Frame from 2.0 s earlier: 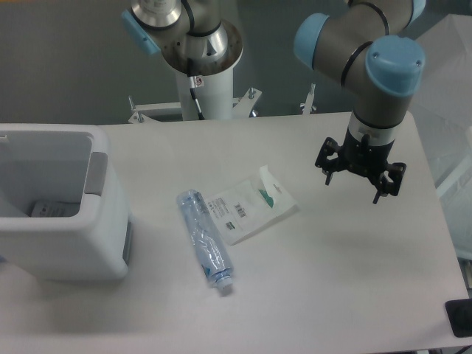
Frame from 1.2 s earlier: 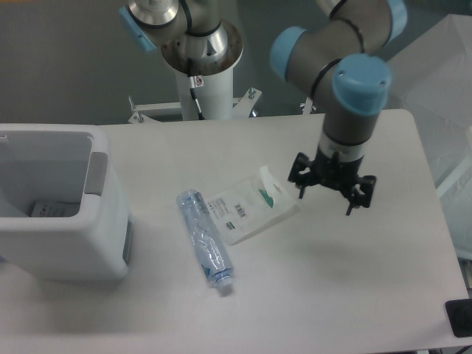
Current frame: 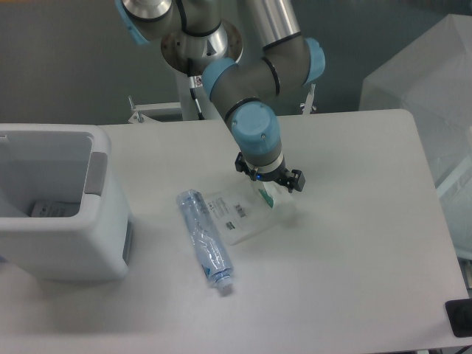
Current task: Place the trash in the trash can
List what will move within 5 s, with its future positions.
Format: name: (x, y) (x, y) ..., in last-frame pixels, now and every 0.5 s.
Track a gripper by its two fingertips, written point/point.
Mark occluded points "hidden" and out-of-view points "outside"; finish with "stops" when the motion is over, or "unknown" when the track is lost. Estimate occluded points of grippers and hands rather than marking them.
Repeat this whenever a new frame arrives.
white plastic wrapper with green stripe: (250, 206) (249, 208) (248, 204) (248, 207) (249, 210) (212, 195) (156, 166) (114, 153) (79, 152) (63, 160) (47, 188)
gripper: (292, 187)/(257, 175) (280, 188)/(258, 183) (272, 187)/(272, 187) (278, 192)/(278, 192) (274, 191)/(274, 191) (235, 158)/(235, 158) (192, 126)/(192, 126) (131, 119)/(131, 119) (92, 115)/(92, 115) (66, 121)/(66, 121) (64, 136)/(55, 130)

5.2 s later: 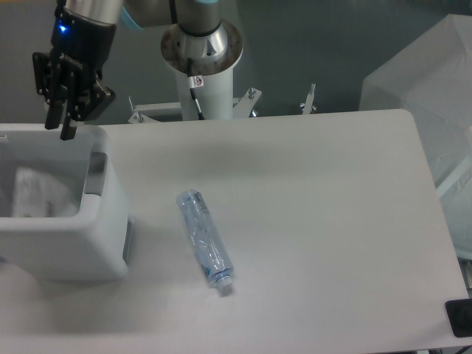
white plastic wrapper with green stripe: (41, 198) (44, 202) (47, 206) stops
gripper: (67, 138)/(50, 127) (88, 151)/(46, 123) (176, 175)/(126, 155) (262, 199)/(211, 188) (279, 232)/(232, 230) (267, 255)/(224, 259) (259, 272)/(217, 280) (250, 277)/(209, 284) (239, 278)/(207, 284) (234, 279)/(214, 284) (228, 287)/(222, 288)

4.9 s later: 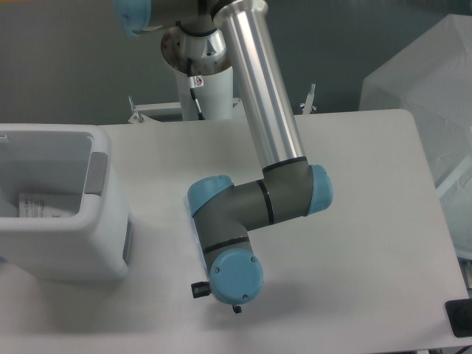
clear plastic bottle: (209, 242) (210, 253) (204, 261) (178, 239) (132, 194) (69, 151) (19, 138) (15, 152) (27, 167) (38, 174) (48, 181)
gripper: (229, 283)/(221, 285) (231, 296)/(224, 297) (236, 304)/(228, 305) (197, 261)/(186, 261) (146, 198)/(133, 195) (67, 142)/(52, 137) outside outside (5, 174)/outside (32, 190)/outside (105, 201)/(39, 175)

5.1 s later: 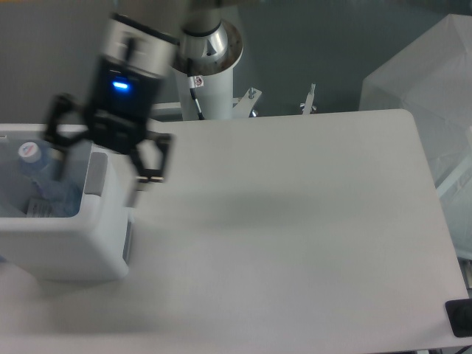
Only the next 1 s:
gripper: (125, 204)/(59, 180) (277, 206)/(220, 197) (326, 202)/(274, 197)

